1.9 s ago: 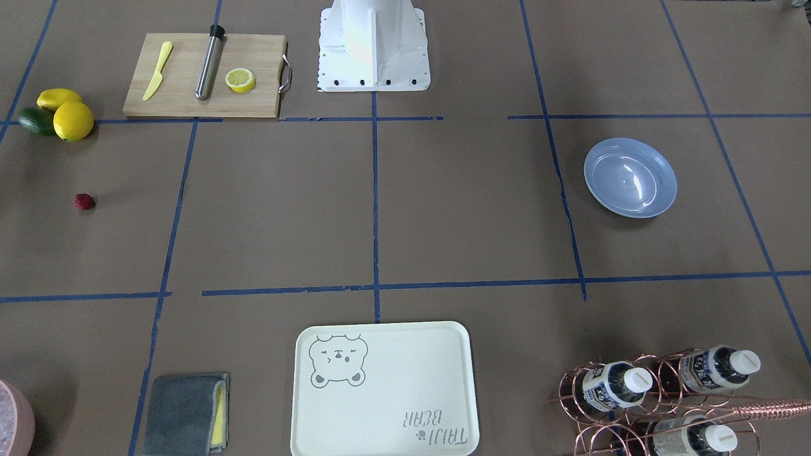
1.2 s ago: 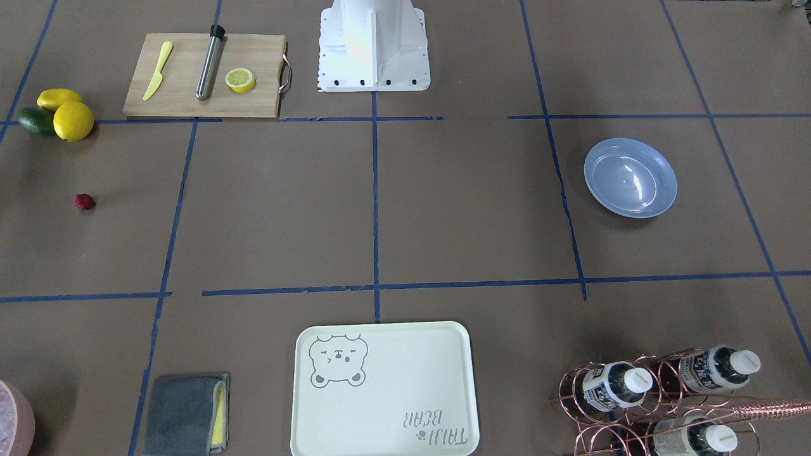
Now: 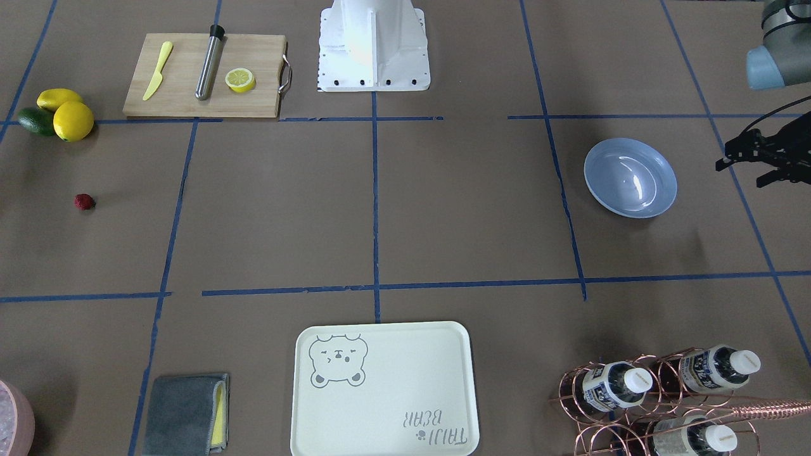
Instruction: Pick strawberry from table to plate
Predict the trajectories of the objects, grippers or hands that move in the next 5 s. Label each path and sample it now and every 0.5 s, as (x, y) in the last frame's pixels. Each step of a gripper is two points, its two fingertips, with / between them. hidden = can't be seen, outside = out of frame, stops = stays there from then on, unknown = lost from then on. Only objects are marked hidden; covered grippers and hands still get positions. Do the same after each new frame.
blue plate: (630, 177) (630, 177) (624, 179) (602, 183) (580, 187) (527, 189) (428, 187) (367, 186) (370, 187) stops
robot's left gripper: (750, 183)/(711, 169) (710, 189)/(674, 175) (691, 194)/(659, 179) (676, 195)/(661, 188) (655, 193)/(653, 193) (549, 191)/(547, 191) (423, 185)/(421, 185) (411, 187)/(409, 187) (416, 189)/(414, 188) (426, 189)/(407, 187) (431, 187)/(399, 182)
robot's right gripper: outside outside outside outside outside outside outside outside outside outside (52, 174)/(4, 181)

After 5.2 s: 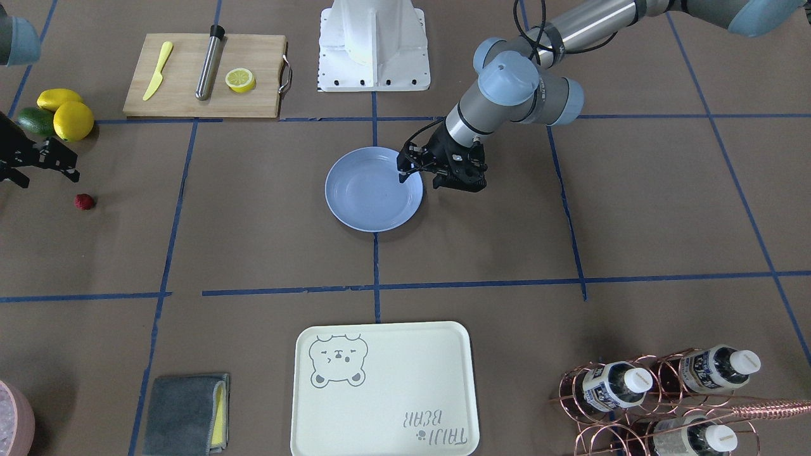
red strawberry: (84, 201) (84, 201) (84, 201) (84, 201) (122, 197) (192, 189) (262, 181) (353, 186) (374, 189) stops
robot's left gripper: (431, 187)/(399, 182) (431, 186)/(399, 181) (434, 186)/(402, 181) (434, 186)/(402, 180) (434, 186)/(402, 180) (437, 184)/(405, 179) (482, 202)/(448, 196) (516, 211)/(482, 207) stops
robot's right gripper: (76, 179)/(30, 185) (103, 187)/(60, 192) (108, 203)/(68, 205) (105, 202)/(67, 204) (102, 203)/(71, 205) (113, 200)/(98, 200) (242, 189)/(229, 189) (372, 190)/(359, 188) (387, 196)/(373, 193) (379, 195)/(366, 192) (389, 193)/(359, 186)

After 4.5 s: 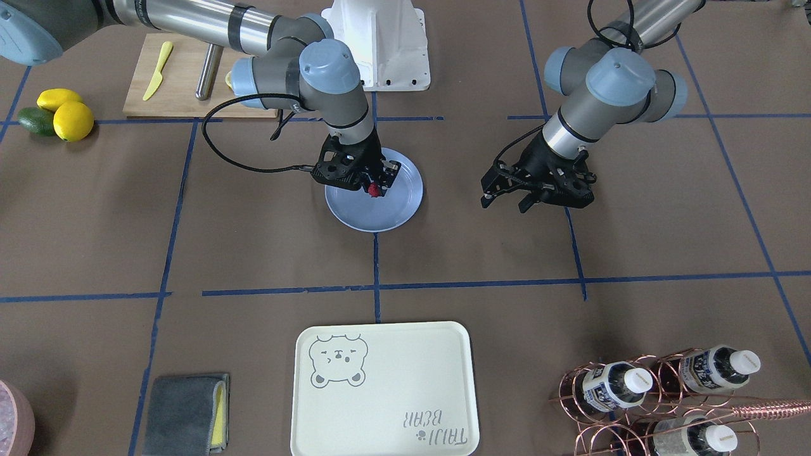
robot's left gripper: (517, 212)/(481, 207) (516, 212)/(479, 207) (512, 211)/(472, 205) (560, 223)/(518, 212) (687, 231)/(638, 215) outside/(810, 197) outside outside outside outside outside
robot's right gripper: (380, 195)/(367, 192) (388, 193)/(360, 187) (368, 185)/(329, 178) (241, 207)/(200, 199) (100, 207)/(52, 206) outside outside outside stops

